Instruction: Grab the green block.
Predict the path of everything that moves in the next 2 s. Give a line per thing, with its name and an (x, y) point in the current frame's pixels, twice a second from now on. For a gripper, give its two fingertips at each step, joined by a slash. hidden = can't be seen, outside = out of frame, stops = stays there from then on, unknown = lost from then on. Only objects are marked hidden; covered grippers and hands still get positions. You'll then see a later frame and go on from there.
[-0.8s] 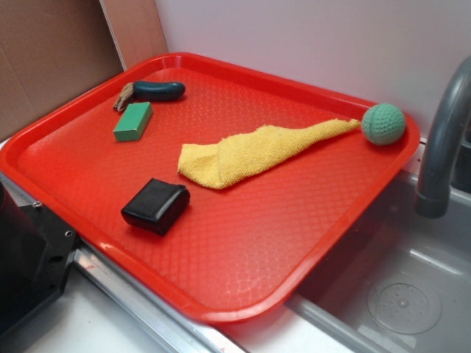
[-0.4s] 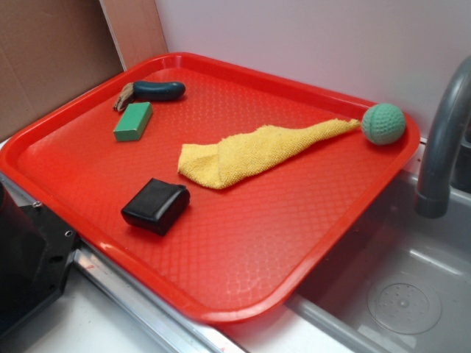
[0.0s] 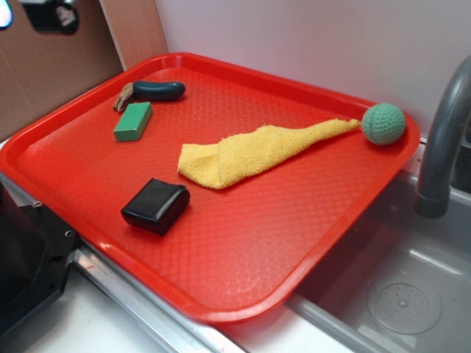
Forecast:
robot's right gripper: (11, 30)/(66, 34) (80, 91)/(133, 85) (96, 127)/(146, 130) (104, 130)/(150, 134) (109, 132)/(140, 135)

